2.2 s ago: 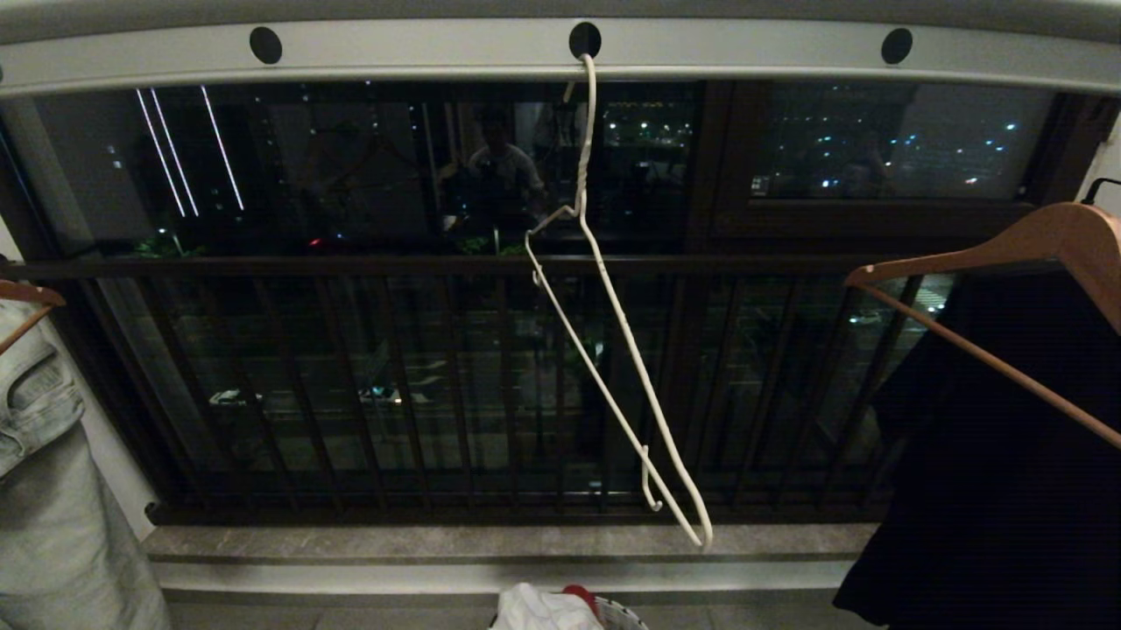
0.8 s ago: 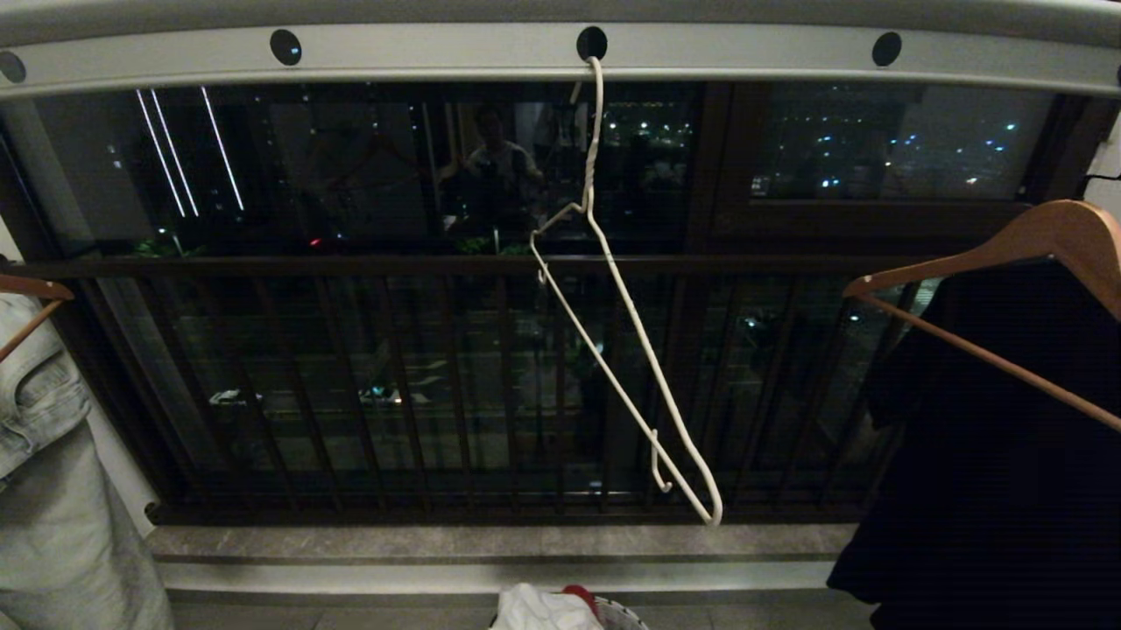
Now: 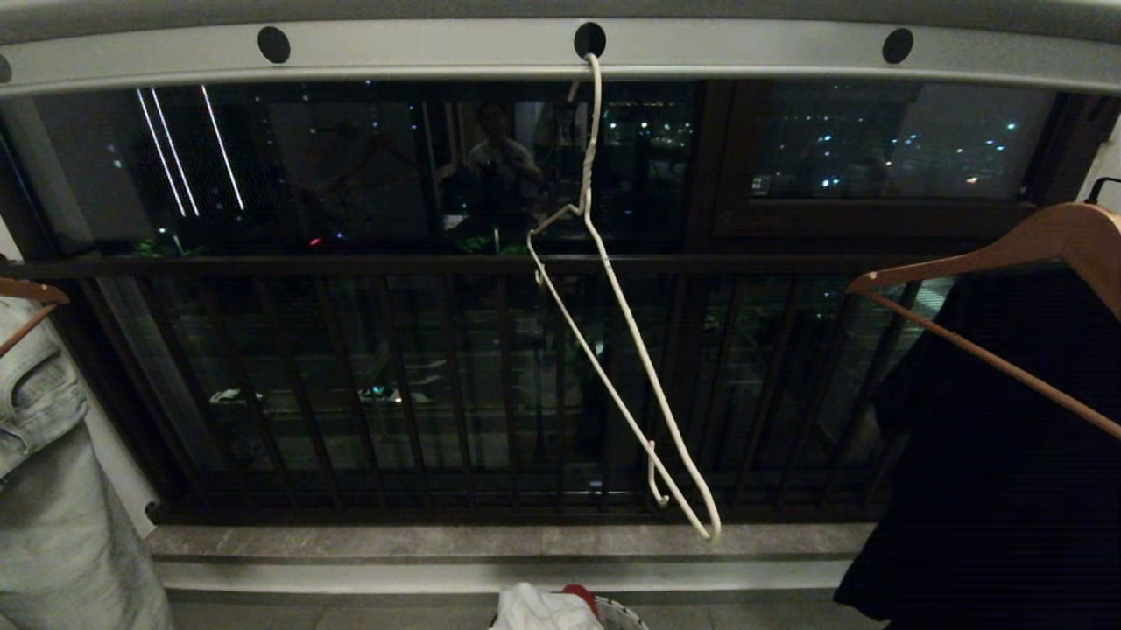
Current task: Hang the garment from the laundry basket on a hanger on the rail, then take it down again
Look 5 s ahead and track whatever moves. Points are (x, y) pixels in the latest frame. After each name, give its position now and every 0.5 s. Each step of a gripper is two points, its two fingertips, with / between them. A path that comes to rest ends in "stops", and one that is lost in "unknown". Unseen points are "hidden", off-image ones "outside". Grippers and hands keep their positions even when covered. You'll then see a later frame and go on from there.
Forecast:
white wire hanger: (615, 311) (614, 316) (613, 313) (616, 310) (620, 306) (601, 308) (582, 309) (581, 307) (591, 303) (603, 295) (620, 285)
robot's right gripper: outside (823, 225)/(824, 225) (643, 249)/(711, 237) (558, 301)/(665, 270) (552, 375)/(664, 327) (545, 381)/(648, 335) (597, 356)/(612, 349) (602, 354)/(607, 352) (606, 352)/(612, 350) (619, 335)/(625, 332) (638, 320)/(643, 318)

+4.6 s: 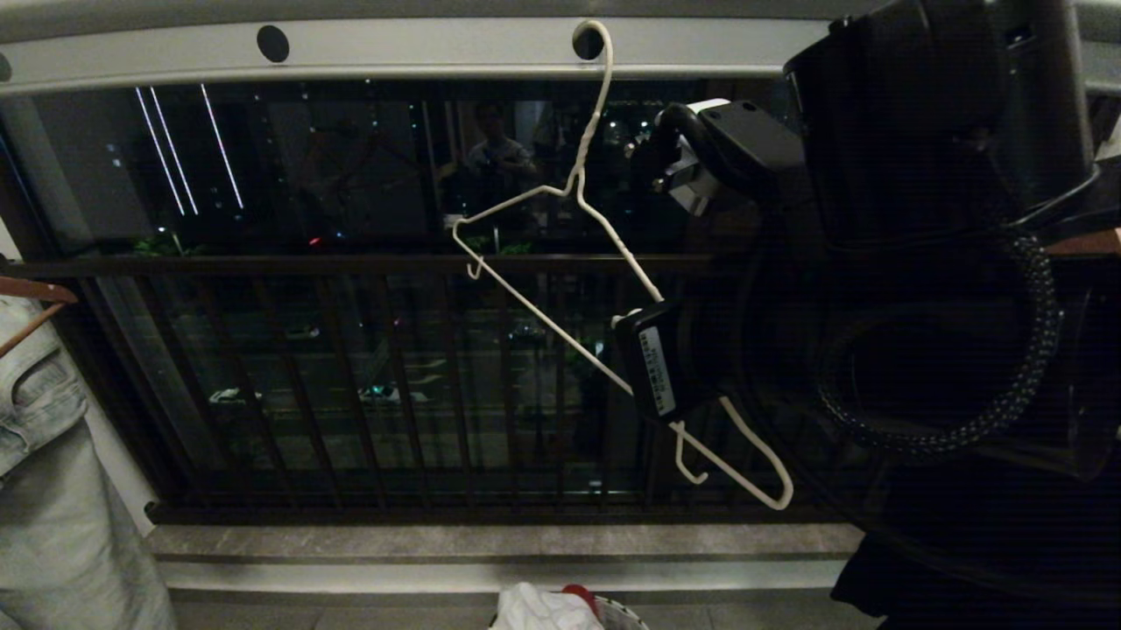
white wire hanger: (608, 290) (625, 283) (675, 281) (723, 316) (722, 397) (671, 425) (655, 429) (639, 433) stops
robot's right gripper: (624, 330)/(629, 328) (642, 318)/(648, 316) (675, 322)/(681, 319) (745, 342)/(751, 338) (776, 461)/(780, 456) (733, 497)/(736, 491) (688, 492)/(691, 486) (686, 487)/(689, 482) (689, 490)/(693, 485) stops

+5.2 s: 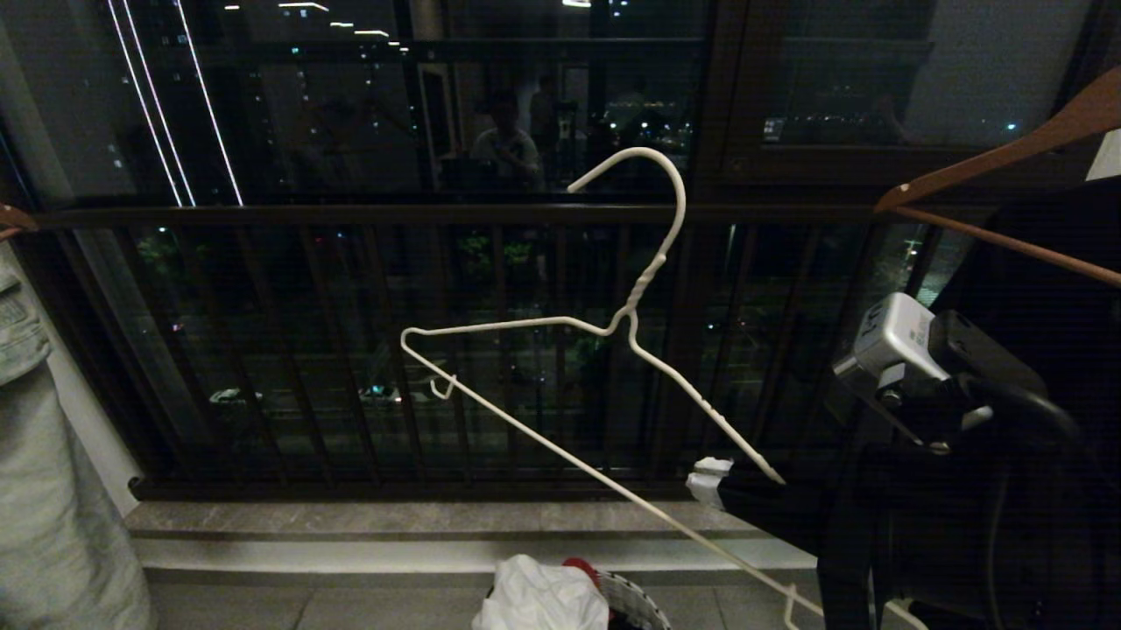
white wire hanger: (648, 432) (650, 436) (646, 439) (646, 439) (648, 438) (649, 431) (650, 424) (650, 424) (656, 416) (664, 403) (688, 374)
white T-shirt with blue print: (543, 605) (541, 598) (538, 588) (536, 575) (536, 557) stops
robot's right gripper: (697, 484)/(701, 479) (699, 485)/(703, 480) (698, 488)/(701, 482) (698, 487)/(701, 482) (698, 487)/(701, 481) (700, 484)/(703, 479) (698, 472)/(701, 467) (698, 475)/(701, 470) (702, 470)/(705, 464) (709, 459)/(712, 454) (722, 445)/(726, 440)

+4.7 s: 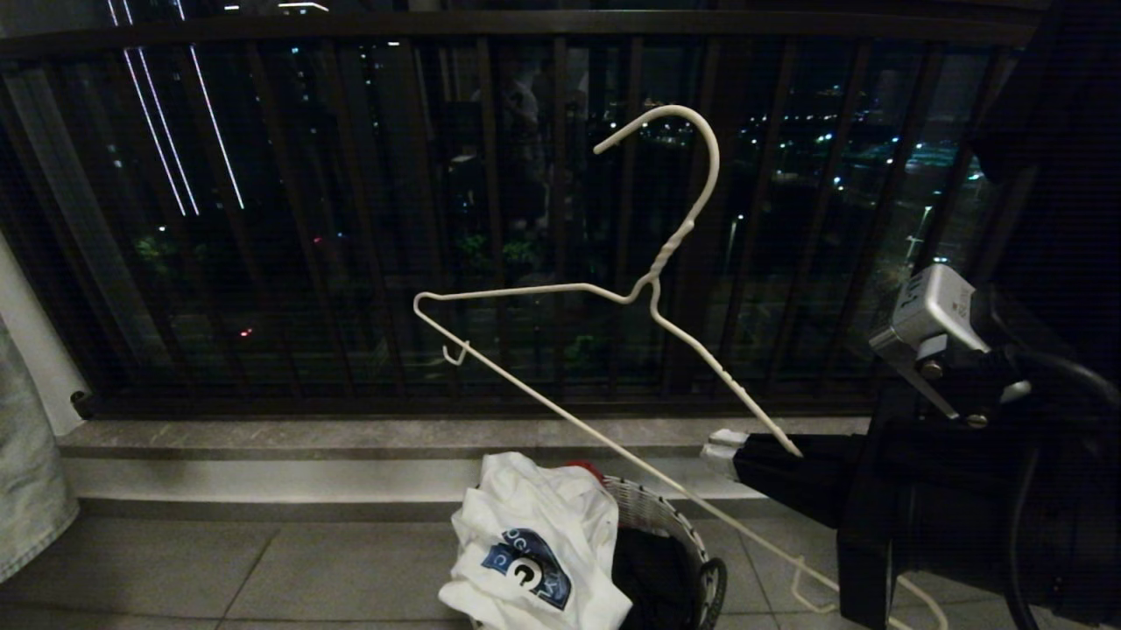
white wire hanger: (667, 399) (698, 362) (728, 325) (758, 288) (780, 250) (768, 249) (758, 254) stops
white T-shirt with blue print: (536, 553) (536, 553) (536, 553) (536, 553) (536, 553) (536, 553) (536, 553) (536, 550) (535, 540) (534, 529) (532, 521)
robot's left gripper: outside outside outside (204, 496)/(207, 498) (428, 454)/(431, 455) (517, 469)/(520, 470) (524, 484)/(527, 484) (524, 480)/(526, 481) (523, 476)/(525, 477) (523, 471)/(525, 472) (522, 462)/(525, 463)
robot's right gripper: (712, 456)/(715, 451) (727, 439)/(730, 434) (734, 432)/(737, 427) (782, 352)/(785, 348) (803, 311)/(806, 309) (783, 306)/(787, 304) (771, 313)/(775, 311) stops

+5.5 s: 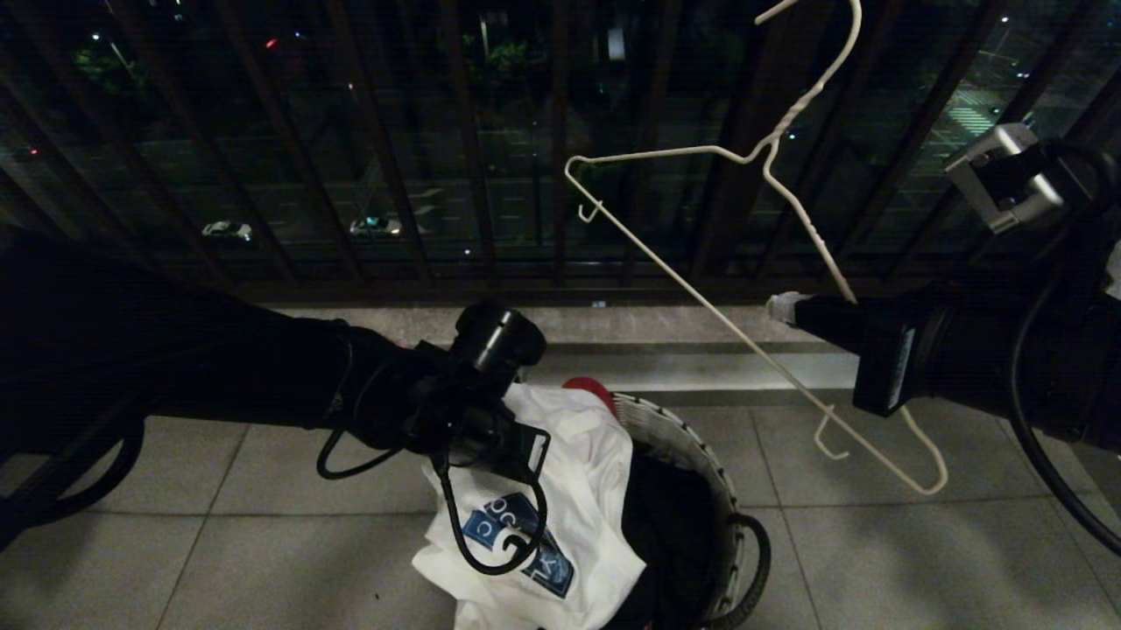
white wire hanger: (758, 257) (751, 263) (744, 270) (743, 271) (742, 273) (739, 276) (734, 280) stops
white T-shirt with blue print: (531, 515) (531, 513) (531, 511) (529, 511) (528, 511) (522, 516) (508, 531) (496, 542) (499, 539) (499, 529) (497, 525)
robot's left gripper: (521, 453)/(524, 454) (533, 458)/(536, 459) (527, 465)/(565, 481) (524, 450)/(585, 478) (531, 462)/(565, 477) (510, 461)/(513, 462) (447, 514)/(451, 515) (457, 542)/(460, 543) (446, 506)/(498, 522) (454, 453)/(512, 470) (512, 443)/(515, 444)
robot's right gripper: (775, 312)/(779, 310) (769, 318)/(773, 316) (764, 325)/(767, 323) (761, 328)/(765, 326) (759, 329)/(763, 327) (760, 329)/(764, 327) (753, 335)/(757, 333) stops

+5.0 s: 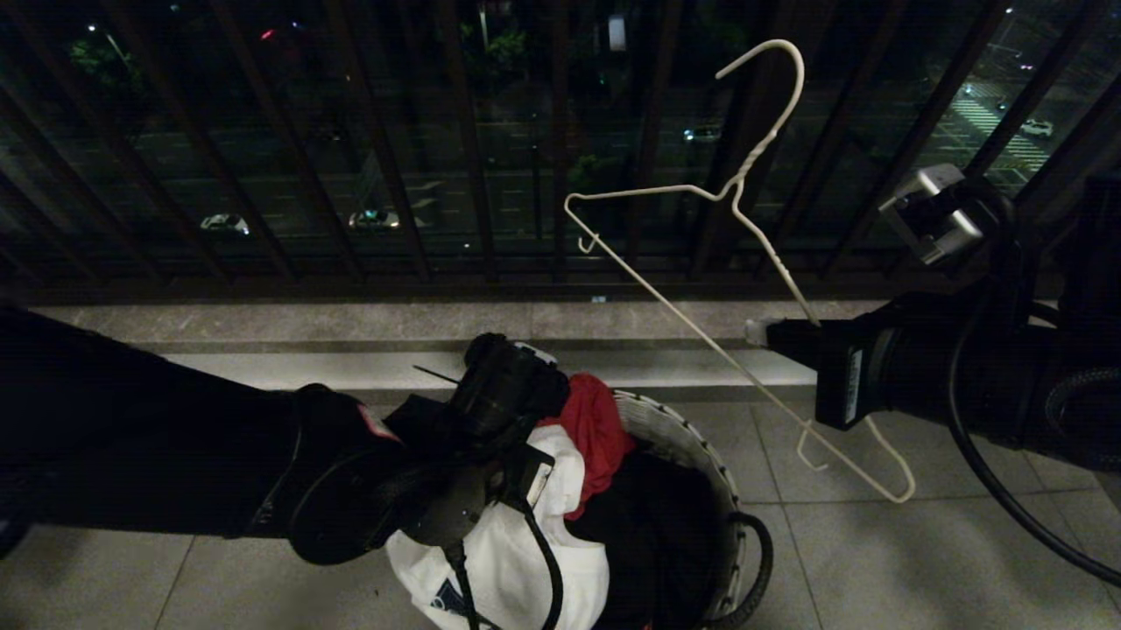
robot's left gripper: (512, 443)/(515, 444) (521, 435)/(557, 459) (512, 423)/(564, 464) (502, 384)/(562, 424) (489, 357)/(555, 397) (484, 385)/(551, 429) (489, 394)/(554, 439) (464, 375)/(531, 417) (444, 368)/(513, 410) (446, 396)/(513, 440) (463, 369)/(530, 409)

